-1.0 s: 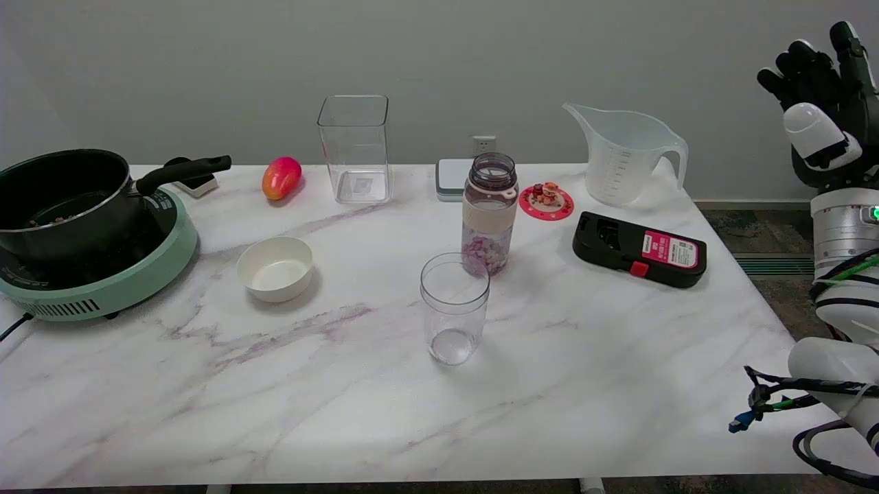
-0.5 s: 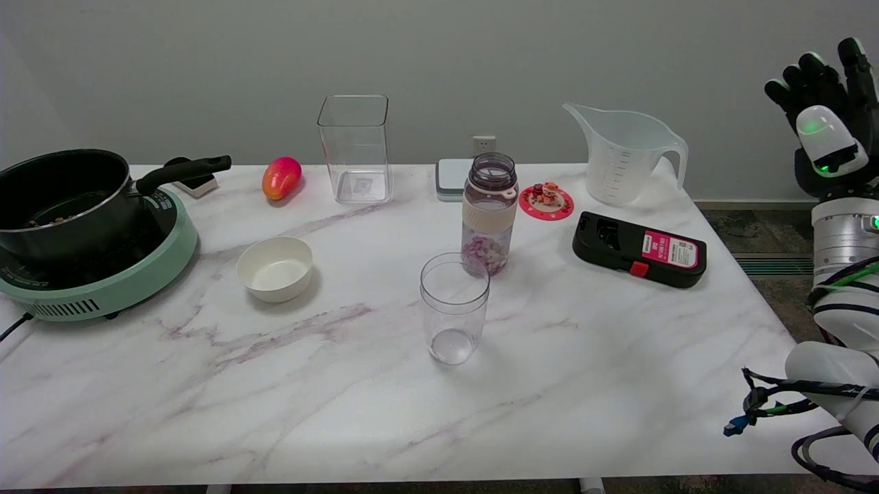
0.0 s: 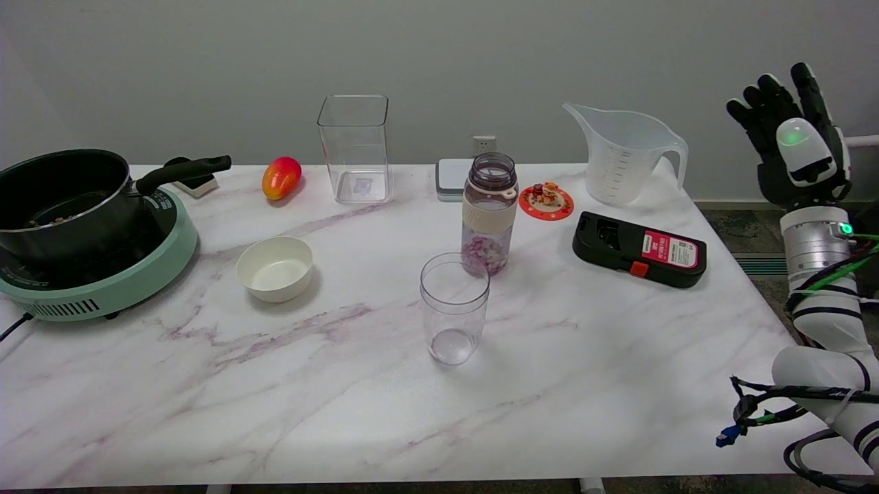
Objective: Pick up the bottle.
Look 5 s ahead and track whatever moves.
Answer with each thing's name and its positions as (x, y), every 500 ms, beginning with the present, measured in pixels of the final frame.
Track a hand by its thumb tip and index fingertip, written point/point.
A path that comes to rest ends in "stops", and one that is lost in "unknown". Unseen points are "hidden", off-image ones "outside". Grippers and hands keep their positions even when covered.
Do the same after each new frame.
five-fingered robot hand: (790, 128)/(799, 66) (709, 141)/(695, 65) (600, 148)/(584, 62) (536, 179)/(516, 91) (511, 210)/(489, 126) (505, 230)/(484, 148) (501, 242)/(485, 161) (493, 244)/(481, 169) (475, 240)/(467, 171) (457, 232)/(459, 176) (456, 231)/(461, 184)

